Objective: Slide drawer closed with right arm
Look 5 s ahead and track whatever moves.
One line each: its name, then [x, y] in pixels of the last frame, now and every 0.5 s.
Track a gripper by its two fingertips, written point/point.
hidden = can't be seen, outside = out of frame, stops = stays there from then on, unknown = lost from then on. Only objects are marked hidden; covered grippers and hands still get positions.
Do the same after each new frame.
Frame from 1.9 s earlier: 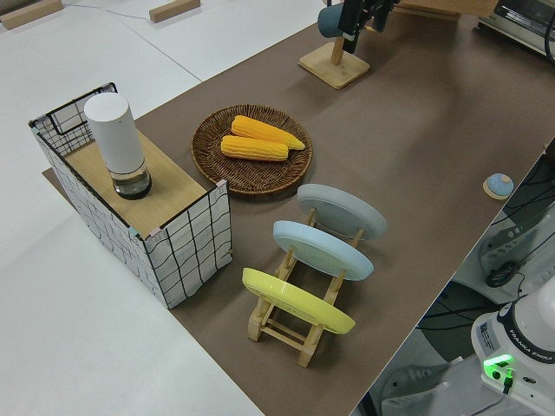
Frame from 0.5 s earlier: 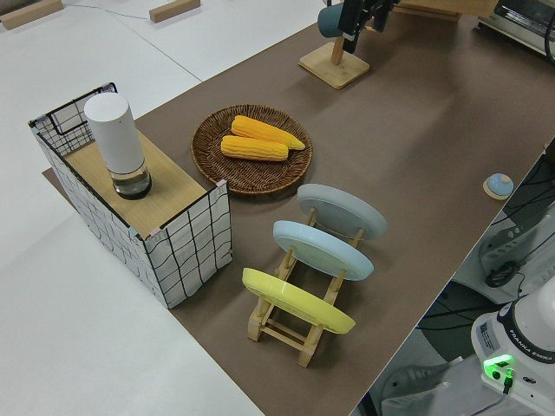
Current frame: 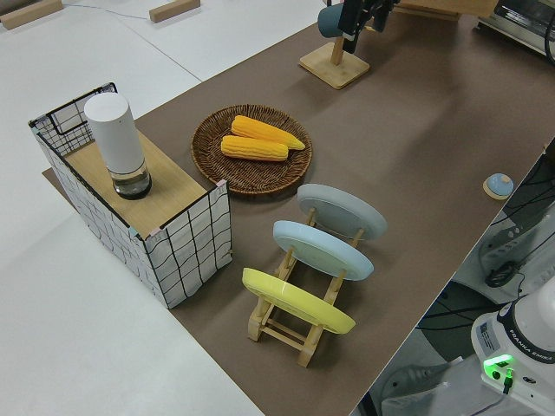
right gripper: outside outside outside outside outside outside [459, 12]/[463, 13] [454, 15]/[458, 16] [450, 14]/[454, 15] [447, 13]/[450, 14] [444, 13]/[447, 14]

